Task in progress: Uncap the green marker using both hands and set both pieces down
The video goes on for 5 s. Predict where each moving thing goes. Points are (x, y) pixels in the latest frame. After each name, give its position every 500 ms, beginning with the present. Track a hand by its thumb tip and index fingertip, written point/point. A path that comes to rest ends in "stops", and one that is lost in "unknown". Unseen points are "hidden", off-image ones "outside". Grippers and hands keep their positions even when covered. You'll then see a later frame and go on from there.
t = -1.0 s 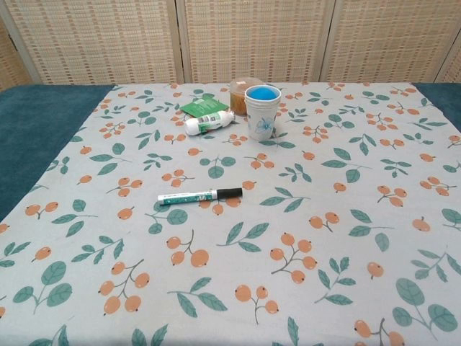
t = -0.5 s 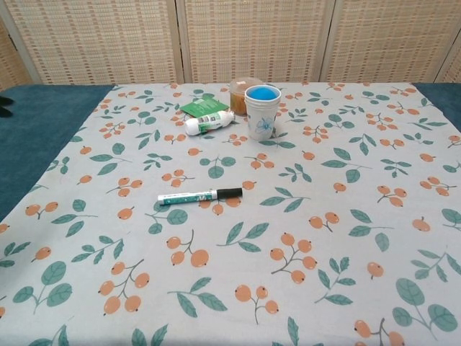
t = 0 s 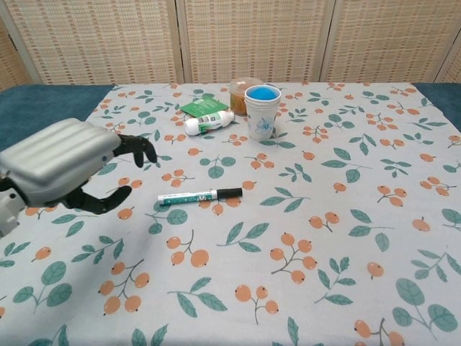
green and white marker body: (191, 197) (191, 197) (191, 197) (190, 198) (190, 198) (194, 197) (218, 200) (238, 203) (248, 204) (242, 199) (239, 198)
black marker cap: (230, 193) (230, 193) (230, 193) (229, 193) (229, 193) (235, 194) (267, 195) (292, 198) (304, 199) (297, 192) (294, 192)
left robot hand: (130, 189)/(154, 161) (175, 204)/(192, 182) (178, 205)/(192, 187) (173, 205)/(186, 192) (173, 205)/(185, 193) (176, 205)/(187, 192) (199, 210)/(208, 195) (218, 213)/(227, 198) (228, 215)/(237, 199) (222, 209)/(232, 194) (220, 208)/(229, 193)
right robot hand: outside outside outside outside outside outside (423, 182)/(399, 139) (338, 208)/(314, 175) (314, 208)/(299, 186) (311, 202)/(307, 190) (309, 198)/(303, 188)

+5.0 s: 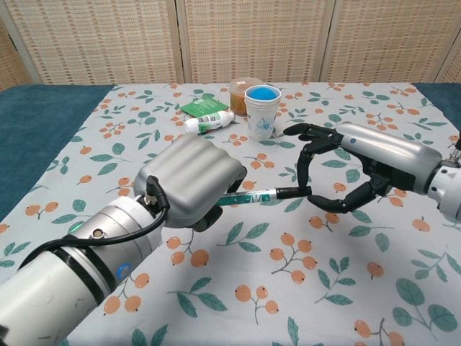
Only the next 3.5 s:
green and white marker body: (239, 198) (241, 199) (241, 200) (236, 196) (213, 194) (194, 200) (191, 200) (189, 197)
black marker cap: (294, 192) (296, 194) (296, 196) (302, 189) (328, 195) (340, 218) (338, 231) (338, 231)
left robot hand: (220, 208)/(229, 193) (222, 209)/(231, 194) (221, 210)/(230, 195) (216, 207)/(225, 191) (193, 205)/(202, 190) (173, 211)/(193, 184) (139, 193)/(174, 139) (90, 161)/(121, 96)
right robot hand: (309, 198)/(303, 188) (305, 200)/(292, 185) (301, 202)/(291, 189) (306, 195)/(297, 184) (333, 199)/(325, 190) (348, 218)/(332, 190) (352, 224)/(323, 167) outside

